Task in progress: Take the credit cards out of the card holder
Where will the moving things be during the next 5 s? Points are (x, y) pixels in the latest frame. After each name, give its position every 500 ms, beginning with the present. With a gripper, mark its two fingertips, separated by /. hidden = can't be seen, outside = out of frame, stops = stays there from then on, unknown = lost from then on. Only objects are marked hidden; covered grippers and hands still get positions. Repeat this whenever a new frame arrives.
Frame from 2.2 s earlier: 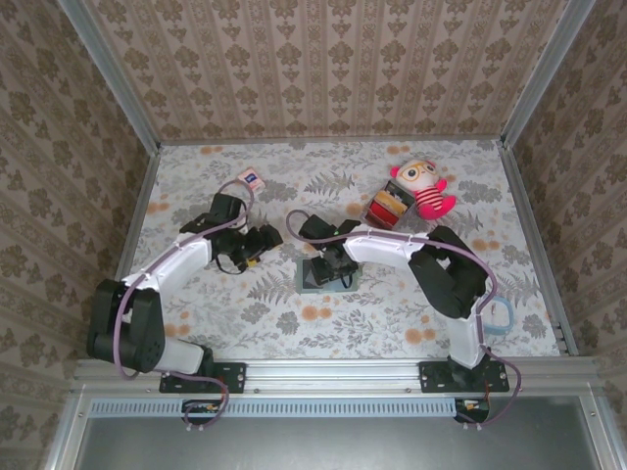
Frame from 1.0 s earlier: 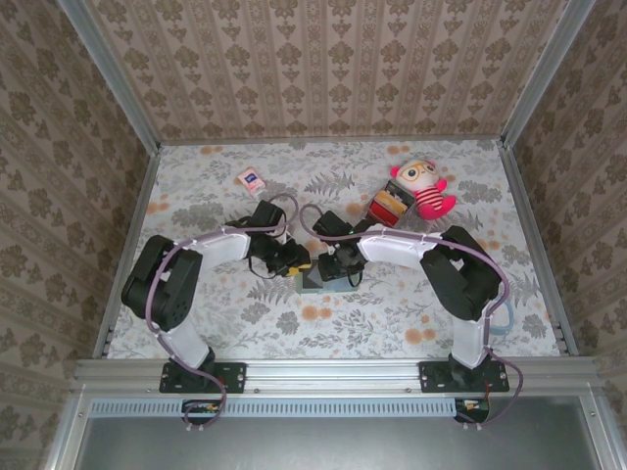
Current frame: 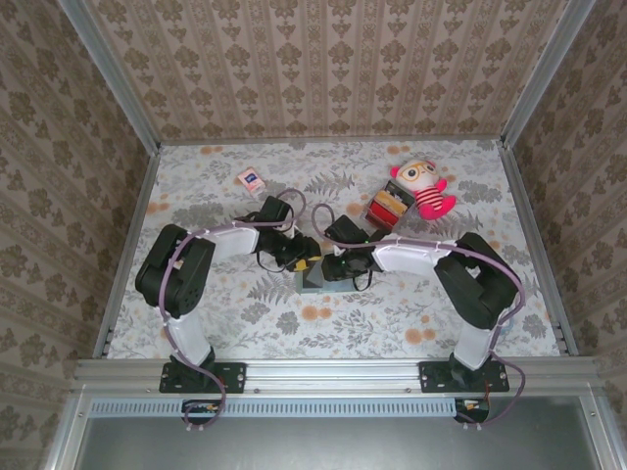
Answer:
robot's left gripper: (309, 265)/(320, 258) (313, 264)/(321, 258) (317, 265)/(328, 256) (327, 264)/(339, 256) (334, 271)/(346, 264) (319, 254)/(330, 246) (289, 262)/(298, 256) (298, 272)/(303, 270) (302, 272)/(305, 271) stops
robot's right gripper: (328, 273)/(336, 271) (328, 266)/(337, 266) (341, 251)/(355, 254) (353, 242)/(369, 246) (357, 242)/(374, 247) (348, 251)/(364, 254) (323, 269)/(329, 270) stops

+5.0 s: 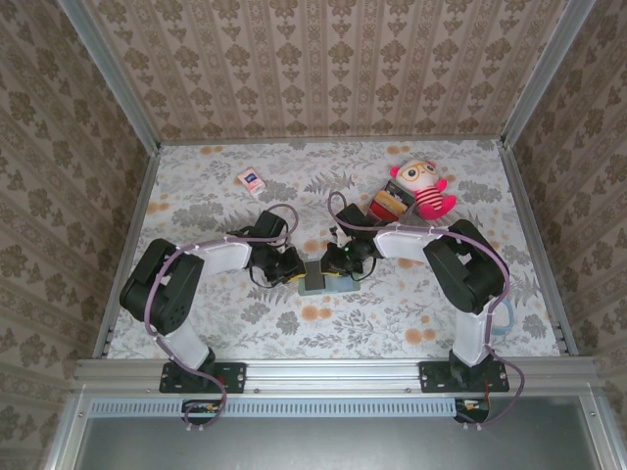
black credit card: (315, 275) (315, 275) (315, 275) (315, 275) (318, 274) (322, 272) (323, 272) (324, 272) (324, 271) (340, 256) (326, 229)
robot's left gripper: (300, 276)/(303, 275) (301, 276)/(303, 275) (300, 277)/(303, 275) (300, 277)/(303, 276) (299, 277)/(303, 275) (299, 269)/(302, 267) (310, 272)/(311, 272) (308, 274)/(308, 274) (307, 274)/(308, 273) (303, 272)/(308, 270) (278, 224)/(296, 210)
robot's right gripper: (323, 272)/(326, 273) (323, 273)/(325, 273) (321, 271)/(326, 273) (322, 272)/(324, 272) (328, 269)/(328, 269) (332, 268)/(332, 268) (332, 269)/(333, 269) (328, 270)/(332, 271) (332, 269)/(332, 269) (347, 253)/(347, 253) (333, 227)/(333, 227)

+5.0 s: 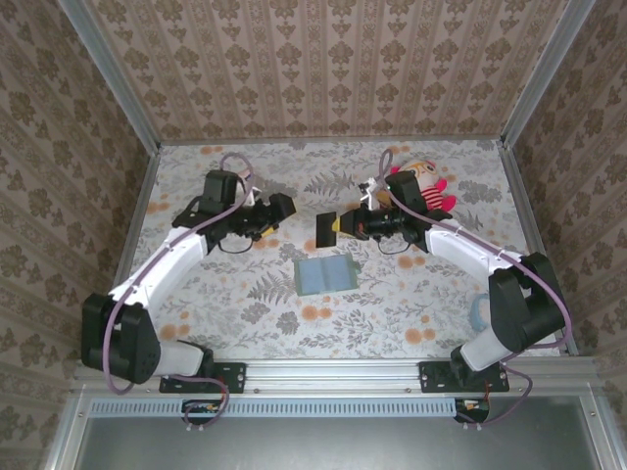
black credit card: (326, 229) (312, 210) (310, 206) (310, 203) (311, 200) (368, 172) (396, 171) (399, 185) hidden hidden hidden
robot's left gripper: (279, 225)/(297, 211) (294, 213)/(301, 204) (301, 204)/(302, 203) (296, 198)/(296, 198) (285, 218)/(293, 205) (258, 245)/(281, 225) (252, 248)/(278, 230) (251, 246)/(277, 229) (251, 246)/(277, 229) (251, 246)/(277, 229) (267, 253)/(292, 239)
robot's right gripper: (334, 228)/(334, 228) (321, 209)/(321, 209) (319, 204)/(319, 204) (309, 201)/(310, 205) (314, 202)/(314, 202) (381, 170)/(381, 170) (403, 165)/(403, 165) (405, 189)/(405, 189) (401, 187)/(402, 186) (400, 189)/(404, 184) (380, 184)/(393, 181)

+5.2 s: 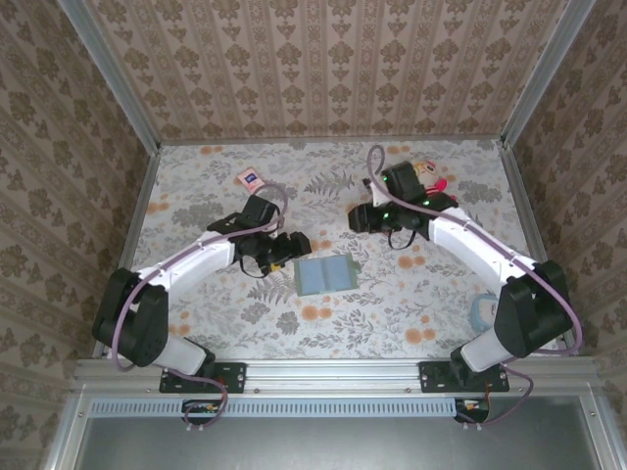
robot's left gripper: (284, 264)/(307, 253) (293, 267)/(308, 260) (297, 273)/(309, 268) (299, 275)/(309, 272) (297, 277)/(307, 274) (310, 273)/(310, 273) (319, 269)/(319, 269) (319, 264)/(319, 264) (294, 257)/(316, 250) (220, 213)/(258, 210) (175, 227)/(213, 221)
robot's right gripper: (351, 221)/(363, 220) (329, 258)/(341, 259) (328, 266)/(340, 266) (331, 270)/(343, 271) (330, 270)/(342, 271) (330, 271)/(341, 272) (332, 270)/(339, 272) (329, 269)/(337, 271) (331, 240)/(347, 247) (385, 191)/(418, 198) (434, 207)/(474, 214)

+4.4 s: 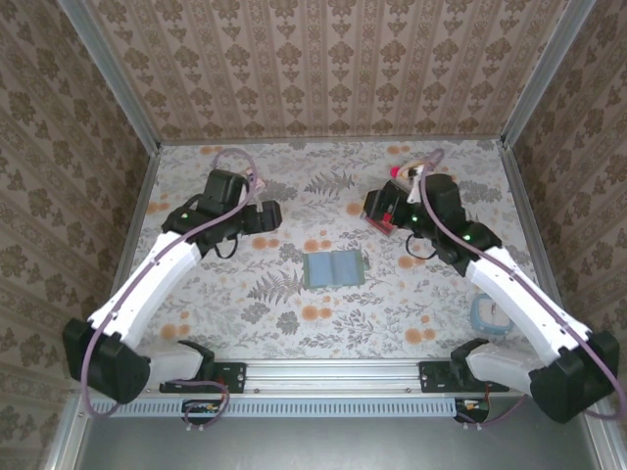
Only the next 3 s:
robot's left gripper: (238, 220)/(273, 214) (174, 223)/(213, 218) (174, 238)/(211, 232) (178, 232)/(214, 228) (189, 229)/(223, 227) stops
robot's right gripper: (369, 199)/(398, 206) (430, 196)/(470, 204) (437, 225)/(473, 232) (432, 215)/(466, 220) (422, 217)/(456, 218) stops

